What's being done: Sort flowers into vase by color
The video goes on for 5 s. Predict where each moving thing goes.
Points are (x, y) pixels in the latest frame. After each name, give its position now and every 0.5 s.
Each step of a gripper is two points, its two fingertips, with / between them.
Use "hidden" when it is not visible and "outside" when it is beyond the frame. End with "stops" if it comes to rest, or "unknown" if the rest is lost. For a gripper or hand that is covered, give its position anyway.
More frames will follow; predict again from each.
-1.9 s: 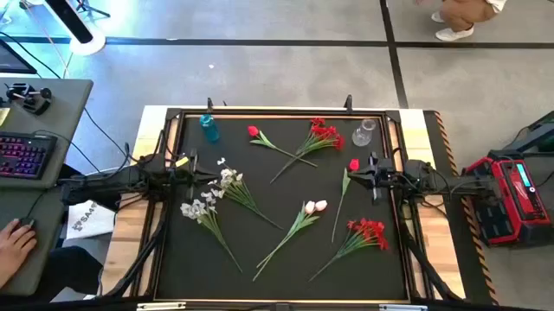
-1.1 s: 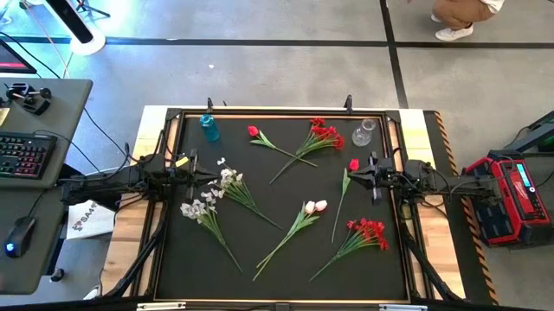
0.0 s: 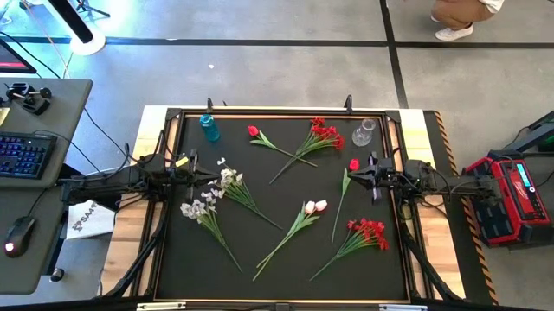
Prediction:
left gripper: (218, 175)/(218, 178) (218, 175)/(218, 178) (218, 175)/(218, 178) (218, 172)/(218, 175) (216, 163)/(216, 166) (213, 153)/(214, 156) (221, 152)/(221, 155) (232, 164)/(232, 167) (238, 172)/(238, 174) stops
right gripper: (348, 176)/(348, 174) (348, 176)/(348, 174) (348, 176)/(348, 174) (349, 173)/(349, 171) (349, 167)/(349, 164) (349, 160)/(349, 157) (342, 161)/(342, 157) (336, 172)/(336, 163) (334, 180)/(332, 167) (330, 174)/(321, 160) (315, 158)/(303, 145)

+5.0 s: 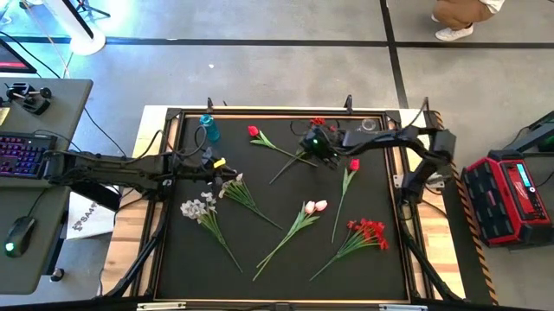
red flower bunch: (315, 144) (314, 137) (313, 127) (361, 86) (393, 77) (394, 85) (382, 95) (372, 102) (373, 99) (375, 98) (374, 94)
left gripper: (238, 174)/(238, 176) (237, 175)/(237, 177) (236, 176)/(236, 179) (239, 171)/(239, 173) (240, 166)/(240, 169) (240, 166)/(240, 168) (240, 163)/(240, 165) (239, 164)/(239, 167) (239, 163)/(239, 166) (239, 163)/(239, 166) (241, 170)/(241, 172)
right gripper: (314, 156)/(301, 144) (311, 144)/(302, 137) (310, 131)/(306, 129) (355, 102)/(352, 100) (387, 93)/(384, 91) (390, 101)/(386, 99) (381, 105)/(377, 103) (369, 117)/(364, 113) (363, 136)/(356, 123) (358, 153)/(353, 134) (349, 175)/(347, 155)

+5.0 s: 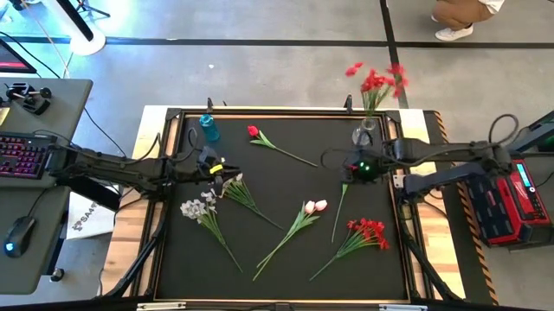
red flower bunch: (357, 241) (357, 241) (357, 241) (357, 241) (357, 241) (356, 244) (351, 241) (345, 211) (343, 175) (362, 137) (401, 108)
left gripper: (241, 170)/(241, 173) (241, 180)/(241, 182) (238, 187)/(238, 190) (235, 192)/(235, 194) (235, 192)/(235, 194) (235, 192)/(235, 194) (235, 192)/(235, 194) (236, 190)/(236, 193) (237, 189)/(237, 192) (238, 187)/(238, 190) (240, 176)/(240, 179)
right gripper: (348, 176)/(346, 156) (344, 210)/(336, 194) (348, 232)/(334, 218) (353, 248)/(337, 236) (354, 250)/(339, 239) (349, 250)/(343, 245) (349, 248)/(346, 246) (345, 221)/(342, 220) (342, 187)/(339, 186) (356, 151)/(352, 149) (390, 122)/(386, 119)

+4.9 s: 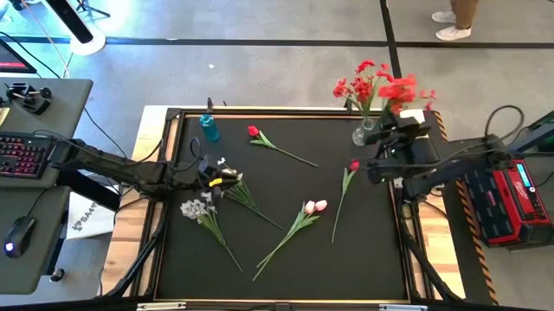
red flower bunch: (399, 109) (409, 105) (412, 101) (404, 100) (391, 101) (383, 104) (381, 107) (382, 108) (384, 109) (385, 111) (387, 113)
left gripper: (240, 179)/(240, 181) (239, 166)/(239, 169) (239, 159)/(239, 162) (239, 157)/(239, 160) (239, 157)/(239, 160) (239, 159)/(239, 162) (240, 161)/(240, 164) (240, 162)/(240, 164) (240, 162)/(240, 165) (240, 164)/(240, 167) (241, 171)/(241, 174)
right gripper: (388, 123)/(384, 120) (398, 118)/(394, 115) (401, 114)/(398, 111) (395, 111)/(392, 109) (385, 109)/(382, 107) (377, 110)/(373, 107) (373, 115)/(370, 110) (371, 122)/(369, 114) (369, 129)/(367, 117) (362, 140)/(360, 125) (346, 157)/(346, 142)

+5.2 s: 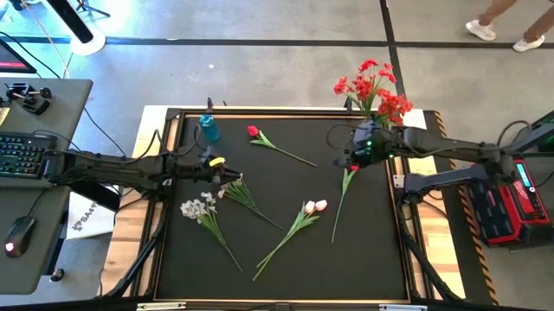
pale pink tulip: (297, 228) (297, 228) (297, 228) (297, 228) (297, 228) (297, 228) (297, 228) (297, 227) (305, 211) (315, 193) (328, 169)
right gripper: (338, 165)/(339, 149) (330, 178)/(331, 161) (329, 182)/(328, 165) (319, 186)/(316, 170) (309, 193)/(304, 178) (313, 209)/(305, 196) (315, 219)/(305, 209) (312, 216)/(308, 212) (316, 201)/(314, 198) (321, 184)/(319, 181) (331, 162)/(329, 159)

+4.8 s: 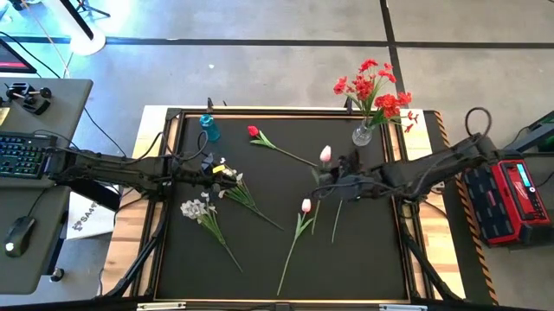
pale pink tulip: (320, 181) (339, 150) (348, 124) (351, 110) (361, 102) (369, 101) (371, 103) (369, 106) (367, 110) stops
left gripper: (238, 182)/(237, 185) (240, 169)/(240, 172) (241, 156)/(241, 159) (240, 151)/(240, 154) (240, 150)/(240, 153) (241, 151)/(241, 153) (241, 152)/(241, 154) (241, 153)/(241, 155) stops
right gripper: (325, 174)/(322, 171) (341, 144)/(339, 142) (349, 121)/(346, 118) (351, 106)/(348, 104) (362, 97)/(360, 93) (371, 97)/(369, 93) (374, 100)/(372, 96) (369, 105)/(369, 99) (364, 111)/(365, 103) (359, 118)/(361, 105) (357, 122)/(359, 105)

